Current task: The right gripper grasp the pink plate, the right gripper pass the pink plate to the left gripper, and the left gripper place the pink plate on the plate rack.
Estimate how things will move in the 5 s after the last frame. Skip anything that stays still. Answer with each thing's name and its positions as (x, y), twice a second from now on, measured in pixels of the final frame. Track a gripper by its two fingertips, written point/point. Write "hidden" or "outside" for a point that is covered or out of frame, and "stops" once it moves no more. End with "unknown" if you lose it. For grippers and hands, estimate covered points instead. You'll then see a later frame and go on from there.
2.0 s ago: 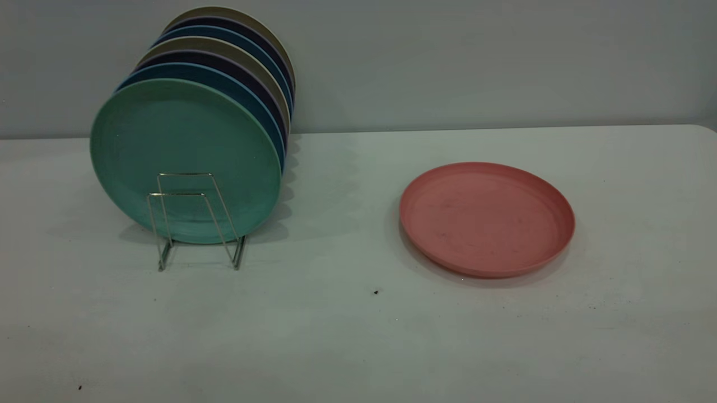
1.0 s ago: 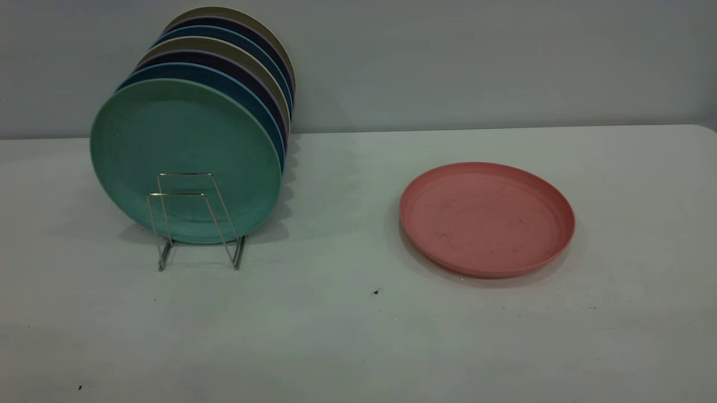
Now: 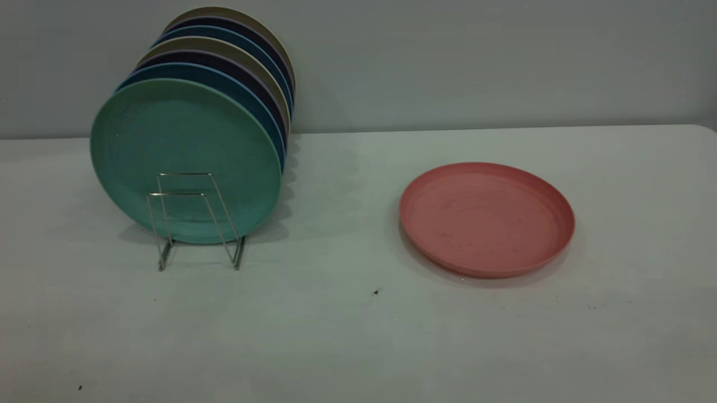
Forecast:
pink plate: (487, 218) (487, 218) (487, 218) (487, 218) (487, 218) (485, 218) (482, 218) (483, 219) (486, 220) (459, 198) (379, 203)
robot's left gripper: outside outside outside outside outside outside/(0, 58) outside/(0, 58) outside/(9, 75) (74, 151)/(106, 112) (173, 185)/(196, 145) (183, 179)/(204, 142)
robot's right gripper: outside outside (638, 152)/(669, 161) (623, 181)/(644, 195) (597, 205)/(616, 219) (566, 214)/(586, 227) (545, 215)/(559, 222) (550, 221)/(551, 222) (558, 222)/(559, 222) (530, 189)/(530, 189) (460, 194)/(461, 194)

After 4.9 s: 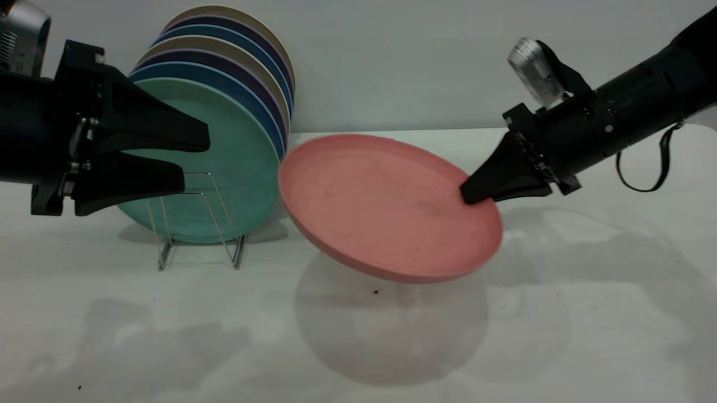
pink plate: (390, 208) (345, 186) (312, 174) (311, 185) (252, 186) (233, 184) (220, 142) (205, 91) (139, 99) (116, 104) (124, 82)
robot's left gripper: (184, 179)/(205, 140) (183, 178)/(204, 142) (184, 178)/(205, 142) (189, 184)/(208, 147) (183, 186)/(204, 151) (186, 178)/(191, 169) (177, 176)/(184, 173) (182, 41)/(186, 49) (138, 31)/(137, 42) (124, 51)/(120, 61) (147, 18)/(143, 28)
robot's right gripper: (468, 196)/(468, 196) (427, 167)/(428, 167) (399, 167)/(399, 168) (408, 164)/(409, 165) (361, 163)/(362, 163) (329, 147)/(335, 151) (425, 52)/(442, 91) (598, 188)/(611, 192) (661, 211)/(662, 211) (660, 212)/(661, 212) (633, 212)/(634, 212)

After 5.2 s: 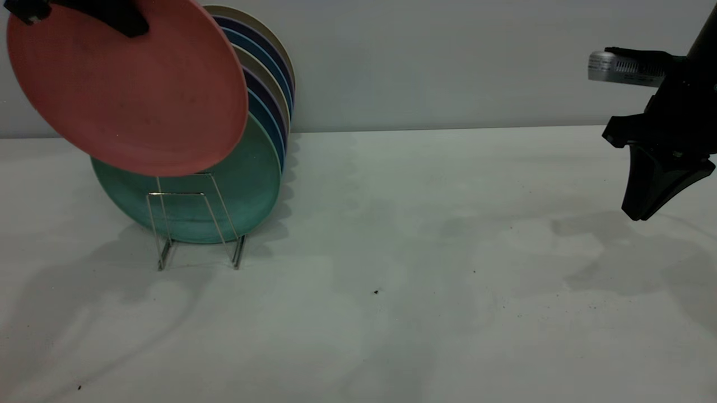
pink plate: (128, 71) (135, 88) (138, 99) (143, 113) (131, 139) (145, 197) (166, 197) stops
wire rack with coloured plates: (196, 141) (196, 141) (196, 142) (196, 143) (190, 152) stops
robot's left gripper: (147, 17)/(144, 26) (156, 34)/(153, 44) (160, 56)/(156, 65) (161, 63)/(158, 72) (146, 101)/(142, 110) (141, 102)/(131, 124) (115, 31)/(122, 57) outside outside outside outside
robot's right gripper: (632, 211)/(633, 211) (632, 211)/(633, 211) (635, 211)/(636, 211) (635, 211)/(636, 211) (635, 211)/(636, 211) (635, 211)/(636, 211) (634, 208)/(635, 208) (661, 159)/(682, 158) outside outside outside

